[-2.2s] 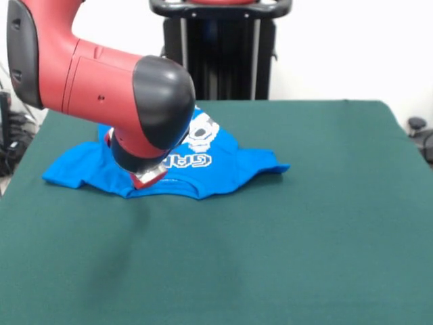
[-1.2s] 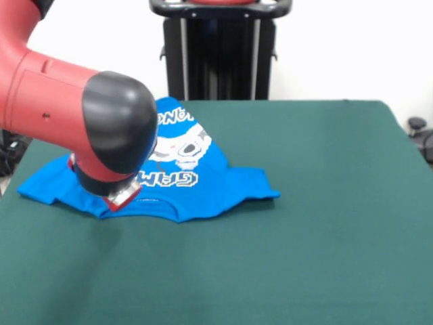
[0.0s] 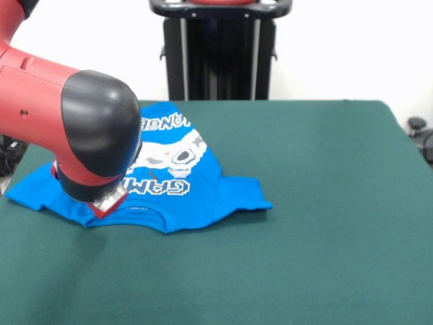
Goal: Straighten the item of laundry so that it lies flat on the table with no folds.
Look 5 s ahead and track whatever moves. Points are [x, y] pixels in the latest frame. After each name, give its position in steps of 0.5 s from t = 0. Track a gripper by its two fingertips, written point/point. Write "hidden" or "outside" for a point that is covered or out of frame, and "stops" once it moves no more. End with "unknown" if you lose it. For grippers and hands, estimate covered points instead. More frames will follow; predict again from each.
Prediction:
blue printed T-shirt: [140, 173] [118, 186] [104, 194] stops
gripper: [96, 215]/[78, 198] [60, 228]/[40, 212] [34, 235]/[11, 220] [32, 239]/[8, 225] [27, 230]/[0, 216] [39, 210]/[13, 196] [64, 203]/[40, 191] [90, 198]/[67, 186] [120, 179]/[100, 168] [143, 163]/[124, 152] [152, 158]/[134, 146]

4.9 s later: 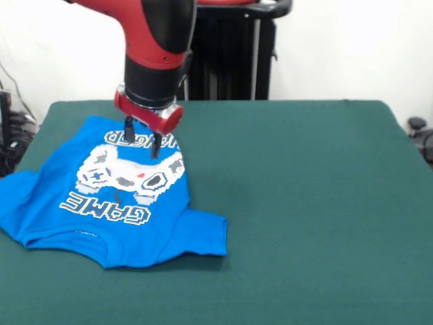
gripper: [151, 158]/[133, 146] [162, 158]/[144, 147] [171, 158]/[153, 147] [183, 160]/[165, 150] [189, 160]/[172, 150] [197, 157]/[179, 147] [193, 155]/[175, 145] [185, 151]/[167, 141] [173, 150]/[155, 139] [172, 150]/[155, 139] [167, 148]/[157, 142]

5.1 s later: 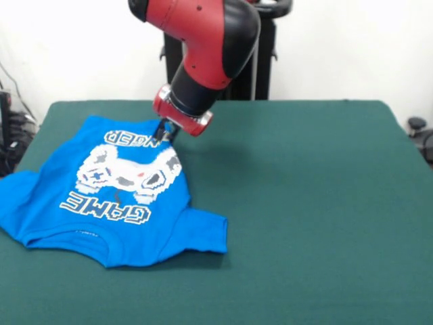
gripper: [165, 147]/[158, 143] [159, 146]/[159, 146] [154, 148]/[154, 148] [134, 152]/[134, 152] [135, 153]/[135, 153] [147, 159]/[147, 159] [154, 156]/[154, 156] [161, 148]/[161, 148] [160, 143]/[160, 143] [149, 141]/[149, 141] [145, 142]/[145, 142]

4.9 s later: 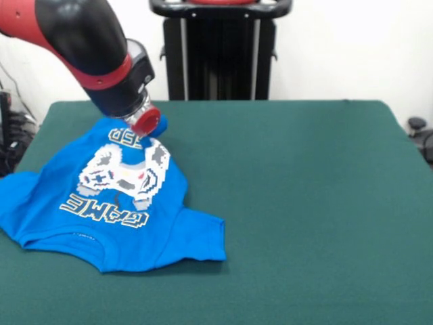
blue printed T-shirt: [103, 197] [101, 198] [101, 201] [101, 203] [100, 203] [99, 203] [98, 203] [97, 204] [94, 202] [80, 196] [60, 188]
gripper: [147, 142]/[147, 142] [138, 143]/[138, 143] [125, 145]/[125, 145] [120, 150]/[120, 150] [115, 152]/[115, 152] [107, 151]/[107, 151] [105, 153]/[105, 153] [101, 156]/[101, 156] [92, 150]/[92, 150] [56, 132]/[56, 132] [24, 113]/[24, 113]

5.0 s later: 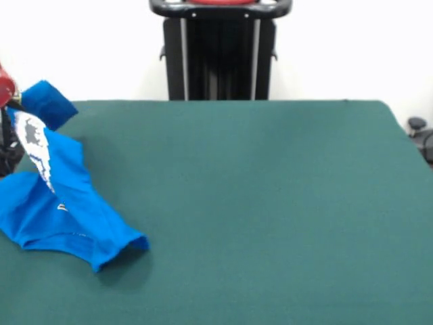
blue printed T-shirt: [58, 188] [52, 202] [51, 207] stops
gripper: [12, 126]/[9, 122] [7, 166]/outside [20, 171]/[9, 157] [6, 189]/outside [9, 198]/outside [25, 207]/[6, 193] [22, 213]/[4, 198] [25, 213]/[7, 199] [35, 209]/[17, 195] [39, 207]/[21, 194] [43, 207]/[25, 193]

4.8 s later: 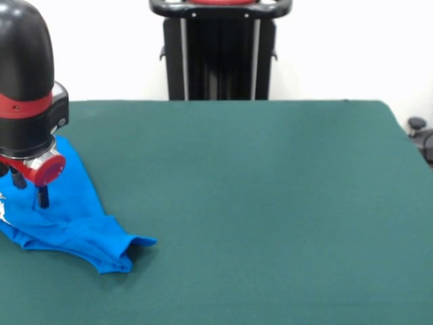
gripper: [41, 207]/[23, 193] [45, 206]/[27, 192] [50, 206]/[31, 192] [50, 201]/[30, 187] [41, 194]/[20, 179] [19, 184]/outside outside outside [11, 195]/outside [19, 193]/outside [31, 196]/[7, 179]

